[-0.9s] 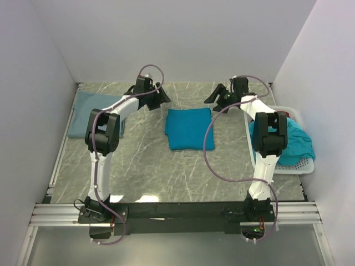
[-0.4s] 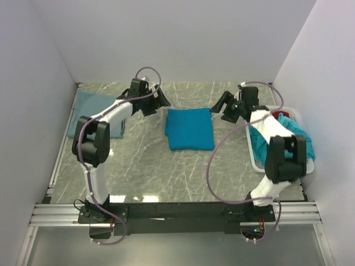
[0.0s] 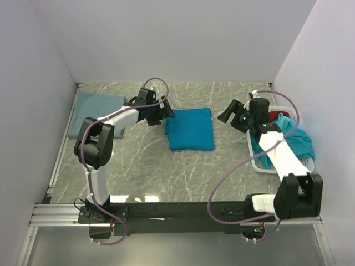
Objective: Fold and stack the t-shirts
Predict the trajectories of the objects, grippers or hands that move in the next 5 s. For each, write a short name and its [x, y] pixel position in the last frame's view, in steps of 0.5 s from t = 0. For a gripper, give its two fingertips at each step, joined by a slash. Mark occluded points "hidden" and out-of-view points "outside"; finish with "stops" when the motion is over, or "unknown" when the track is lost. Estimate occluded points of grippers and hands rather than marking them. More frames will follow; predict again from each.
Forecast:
folded teal t-shirt: [190, 129] [190, 129] [190, 129] [191, 129] [172, 127] [153, 124] [138, 121] [130, 119] [124, 118] [120, 116] [118, 114]
robot's left gripper: [161, 122]/[175, 115] [166, 128]/[180, 122] [174, 127]/[179, 125] [175, 125]/[175, 125] [150, 125]/[150, 125] [132, 118]/[132, 118] [125, 115]/[125, 115] [113, 107]/[113, 107] [111, 103]/[111, 103] [113, 100]/[113, 100] [113, 98]/[113, 98]
robot's right gripper: [219, 117]/[232, 124] [227, 119]/[242, 126] [229, 122]/[244, 129] [231, 123]/[247, 129] stops

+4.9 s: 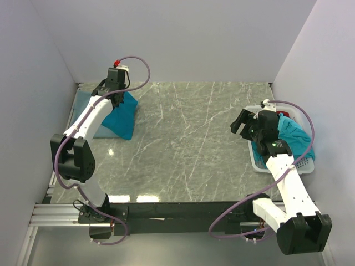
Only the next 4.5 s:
folded teal t-shirt: [118, 114] [116, 111] [112, 108] [108, 109] [105, 110] [104, 113] [102, 113] stops
robot's left gripper: [113, 98]/[113, 98] [112, 93]/[112, 93] [104, 92]/[104, 92] [95, 97]/[95, 97] [90, 100]/[90, 100] [87, 104]/[87, 104] [82, 104]/[85, 103] [68, 98]/[85, 91] [97, 86]/[115, 76] [128, 127]/[145, 121]

